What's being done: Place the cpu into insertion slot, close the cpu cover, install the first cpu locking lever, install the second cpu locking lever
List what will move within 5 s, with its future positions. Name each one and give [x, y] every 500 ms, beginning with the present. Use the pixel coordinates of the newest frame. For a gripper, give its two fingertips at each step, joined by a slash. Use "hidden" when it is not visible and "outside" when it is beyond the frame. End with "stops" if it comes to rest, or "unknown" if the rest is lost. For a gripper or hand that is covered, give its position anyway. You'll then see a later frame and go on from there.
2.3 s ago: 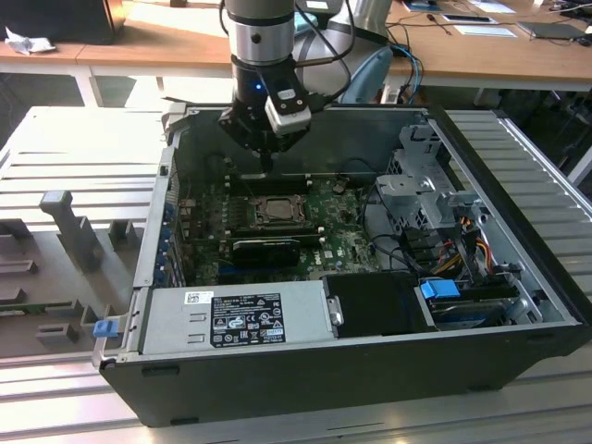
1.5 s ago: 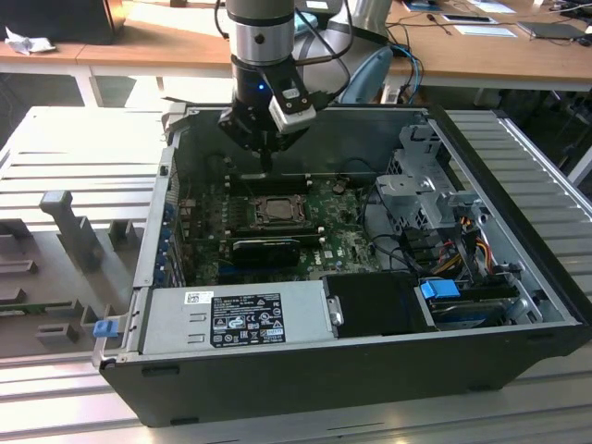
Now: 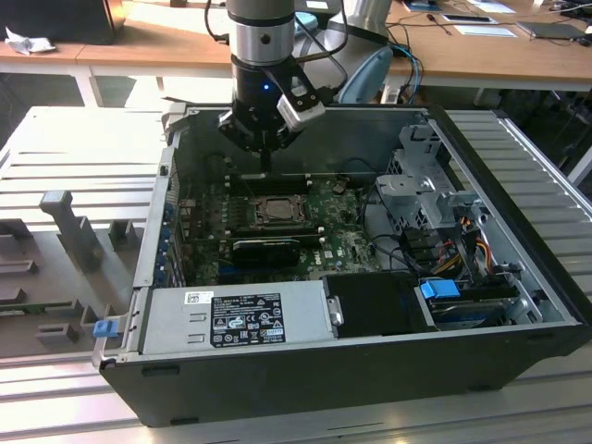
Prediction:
gripper: [266, 170]/[266, 170] [266, 170]/[265, 170] [265, 170]/[265, 170] [264, 170]/[264, 170] [260, 170]/[260, 170] [258, 170]/[257, 170] [257, 171]/[256, 171] [255, 171]/[255, 171] [254, 171]/[254, 172] [253, 172]/[253, 172] [249, 174]/[248, 174]

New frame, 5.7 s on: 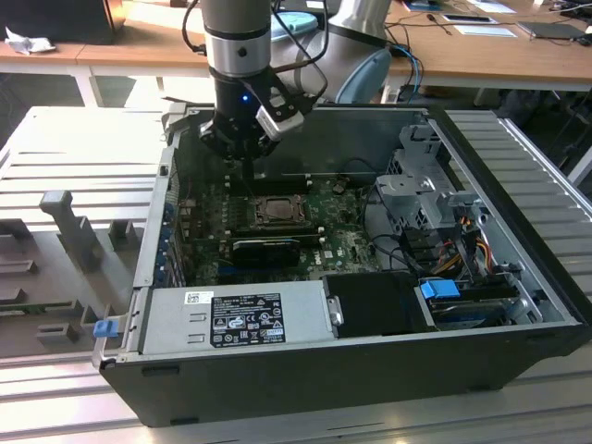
metal CPU locking lever: [249, 188] [249, 188] [249, 188] [249, 188] [251, 187] [253, 186] [257, 185] [271, 187] stops
gripper: [249, 178]/[248, 178] [241, 180]/[240, 180] [234, 182]/[233, 182] [233, 176]/[233, 176] [242, 175]/[242, 175] [245, 176]/[245, 176] [248, 177]/[248, 177] [252, 177]/[252, 177] [254, 177]/[254, 177] [257, 177]/[256, 177] [259, 177]/[259, 177]

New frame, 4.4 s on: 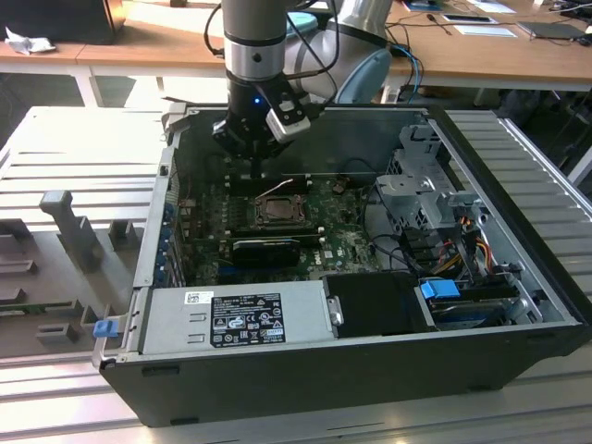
gripper: [256, 177]/[256, 177] [259, 177]/[258, 177] [261, 177]/[260, 177] [264, 177]/[264, 177] [268, 178]/[268, 178] [270, 179]/[270, 179] [271, 178]/[270, 178] [274, 183]/[273, 183] [276, 184]/[276, 184] stops

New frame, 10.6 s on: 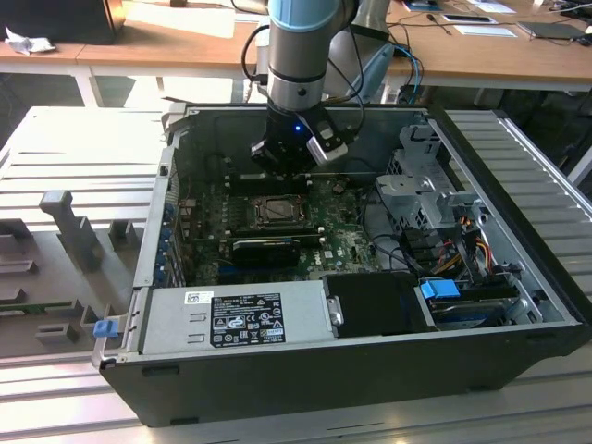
gripper: [287, 190]/[286, 190] [287, 191]/[286, 191] [287, 189]/[287, 189] [288, 180]/[288, 180] [289, 169]/[288, 169] [289, 172]/[289, 172] [290, 175]/[290, 175] [290, 178]/[290, 178] [291, 180]/[290, 180] [292, 187]/[291, 187] [292, 200]/[291, 200]

